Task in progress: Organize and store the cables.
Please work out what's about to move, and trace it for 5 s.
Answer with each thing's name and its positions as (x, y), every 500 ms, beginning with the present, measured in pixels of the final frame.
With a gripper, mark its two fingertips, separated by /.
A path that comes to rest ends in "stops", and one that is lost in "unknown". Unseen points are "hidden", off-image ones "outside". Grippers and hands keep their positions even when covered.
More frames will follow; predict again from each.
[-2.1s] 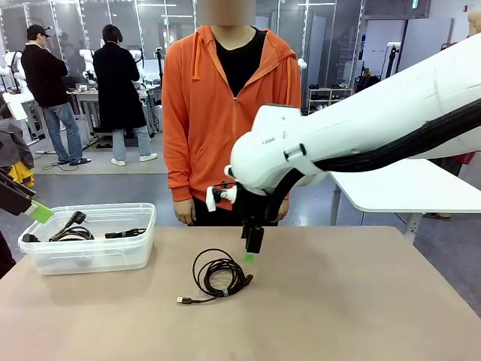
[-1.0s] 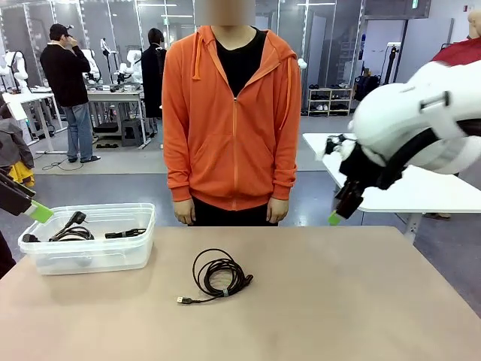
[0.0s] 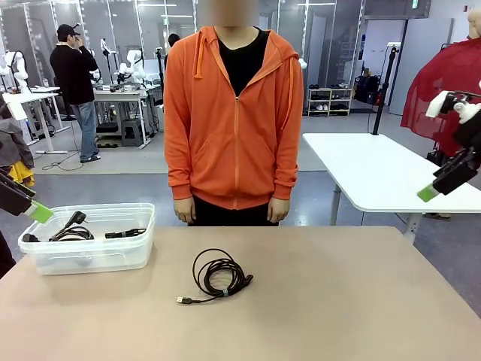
robot's left gripper: (44, 218)/(30, 198) (44, 218)/(30, 198) (54, 226)/(41, 202) (151, 260)/(144, 228) (192, 273)/(186, 241) (191, 275)/(187, 243) (199, 289)/(198, 257) (225, 286)/(220, 257) (233, 297)/(226, 269) (234, 302)/(226, 276) (231, 299)/(227, 289)

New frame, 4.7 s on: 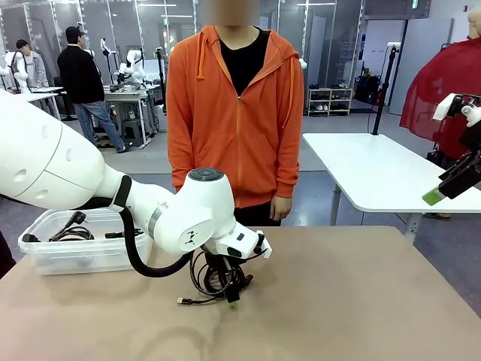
coiled black USB cable: (219, 277) (219, 277) (219, 272) (208, 255) (191, 233) (175, 220) (159, 206) (122, 190) (88, 186) (95, 191) (100, 194)
robot's left gripper: (232, 301)/(226, 285) (230, 296)/(228, 291) (232, 297)/(231, 292) (216, 273)/(216, 269) (196, 259)/(197, 254) (198, 261)/(199, 256) (171, 230)/(173, 226) (112, 208)/(114, 203) (76, 204)/(79, 199) (94, 208)/(96, 204) (100, 211)/(101, 208)

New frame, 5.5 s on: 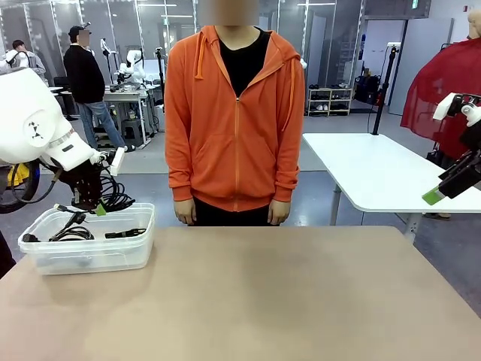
coiled black USB cable: (103, 196) (109, 207) (115, 217) (117, 222) stops
robot's left gripper: (102, 213)/(103, 210) (108, 224)/(109, 221) (114, 232)/(116, 226) (112, 235)/(117, 218) (108, 236)/(114, 215) (106, 235)/(112, 214) (107, 236)/(112, 215) (107, 236)/(112, 215) (107, 236)/(112, 215) (107, 227)/(112, 206) (83, 210)/(83, 189)

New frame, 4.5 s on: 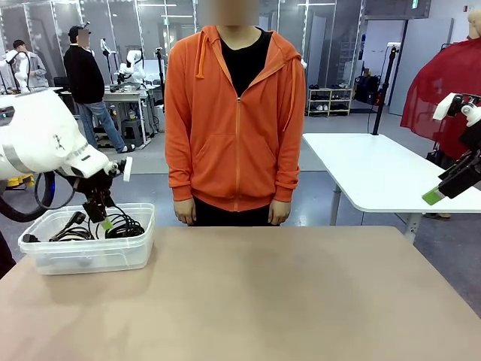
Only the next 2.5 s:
robot's left gripper: (107, 227)/(112, 206) (83, 210)/(83, 189) (28, 207)/(17, 182) (12, 188)/outside stops

